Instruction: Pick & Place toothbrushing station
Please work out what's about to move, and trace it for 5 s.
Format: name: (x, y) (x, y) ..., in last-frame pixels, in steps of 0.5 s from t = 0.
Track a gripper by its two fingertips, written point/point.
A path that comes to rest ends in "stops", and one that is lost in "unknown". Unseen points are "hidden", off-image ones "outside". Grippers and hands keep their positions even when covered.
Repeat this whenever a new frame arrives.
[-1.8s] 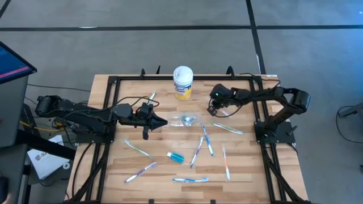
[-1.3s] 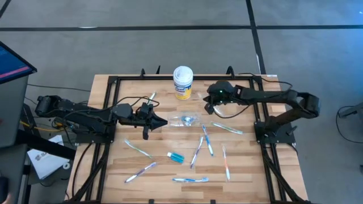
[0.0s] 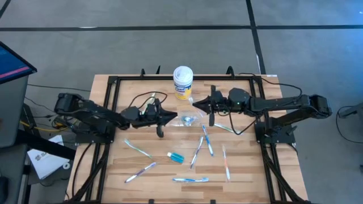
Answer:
pink and white toothbrush: (196, 108) (196, 108) (196, 108) (196, 108) (196, 108) (194, 109) (192, 110) (188, 110) (183, 110) (177, 110) (171, 112)
robot's left gripper: (178, 113)/(178, 114) (189, 107)/(190, 110) (189, 104)/(191, 109) (194, 103)/(195, 108) (195, 104)/(197, 109) (196, 106)/(196, 107) (196, 108)/(197, 108) (197, 109)/(197, 110) (188, 108)/(188, 108) (177, 107)/(177, 108) (173, 110)/(173, 110)
robot's right gripper: (192, 104)/(192, 104) (192, 105)/(192, 105) (192, 105)/(192, 105) (192, 105)/(192, 105) (192, 105)/(192, 105) (192, 105)/(192, 105) (191, 107)/(191, 106) (193, 110)/(193, 106) (198, 110)/(198, 105) stops

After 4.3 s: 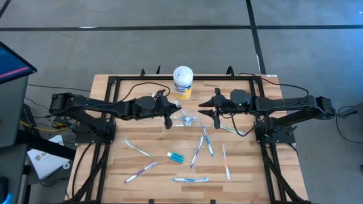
pink and white toothbrush: (181, 109) (172, 111) (170, 113) (168, 115) stops
robot's left gripper: (180, 107)/(181, 107) (173, 110)/(174, 110) (172, 112)/(172, 113) (170, 114)/(170, 115) (169, 114)/(170, 116) (169, 113)/(170, 116) (170, 110)/(172, 116) (166, 104)/(169, 110) (159, 99)/(162, 104) (152, 97)/(156, 102) (142, 101)/(147, 104)

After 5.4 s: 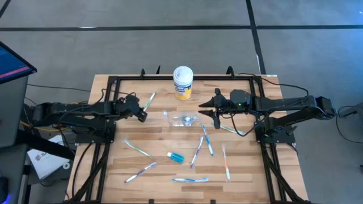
green and white toothbrush: (148, 104) (148, 104) (148, 104) (147, 104) (148, 104) (149, 105) (149, 105) (152, 108) (156, 104) (160, 97) (173, 101)
robot's left gripper: (138, 105)/(143, 108) (136, 113)/(140, 115) (137, 116)/(141, 118) (138, 116)/(140, 117) (139, 117)/(139, 117) (141, 118)/(141, 118) (142, 117)/(142, 117) (149, 118)/(149, 118) (158, 106)/(158, 106) (160, 99)/(160, 99) (176, 103)/(176, 103)

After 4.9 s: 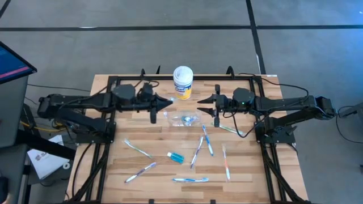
green and white toothbrush: (171, 101) (182, 104) (186, 107) (187, 107) (187, 107) (187, 107) (187, 107) (187, 107) (187, 106) (188, 105) (191, 106)
robot's left gripper: (173, 102)/(173, 102) (184, 105)/(184, 105) (187, 107)/(187, 107) (188, 107)/(188, 107) (188, 107)/(188, 107) (188, 107)/(188, 107) (188, 108)/(188, 108) (188, 108)/(188, 108) (188, 106)/(188, 107) (185, 102)/(186, 105) (184, 104)/(185, 107)
robot's right gripper: (197, 108)/(197, 103) (196, 108)/(197, 103) (192, 108)/(192, 103) (192, 107)/(192, 102) (192, 107)/(192, 102) (190, 107)/(190, 102) (184, 107)/(185, 102) (185, 107)/(186, 104) (185, 106)/(185, 106) (186, 104)/(186, 104) (189, 104)/(189, 103)

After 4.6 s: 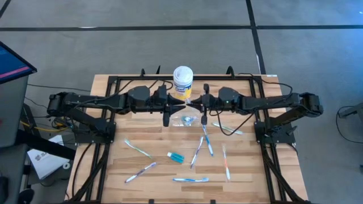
green and white toothbrush: (188, 105) (192, 107) (196, 108) stops
robot's right gripper: (187, 104)/(187, 104) (190, 103)/(190, 103) (195, 104)/(195, 104) (198, 105)/(198, 105) (195, 105)/(195, 105) (194, 106)/(194, 106) (193, 107)/(194, 105) (193, 109)/(194, 103) (196, 107)/(198, 100) (203, 114)/(204, 107) (207, 127)/(208, 122)

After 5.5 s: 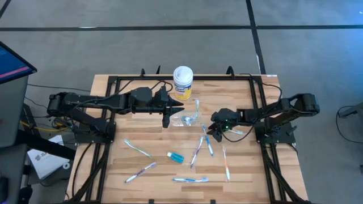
blue and white toothbrush: (208, 140) (207, 140) (207, 140) (206, 140) (205, 136) (202, 126) (198, 117) (193, 112) (188, 112) stops
robot's left gripper: (183, 104)/(184, 108) (183, 104)/(184, 108) (183, 104)/(184, 108) (183, 104)/(184, 108) (183, 104)/(184, 108) (183, 104)/(184, 108) (184, 106)/(185, 110) (187, 107)/(187, 110) (189, 108)/(189, 112) stops
robot's right gripper: (206, 133)/(207, 129) (205, 134)/(206, 131) (205, 133)/(206, 132) (205, 133)/(205, 133) (205, 129)/(205, 129) (204, 121)/(204, 121) (198, 114)/(198, 114) (192, 109)/(192, 109) (188, 107)/(188, 107) stops

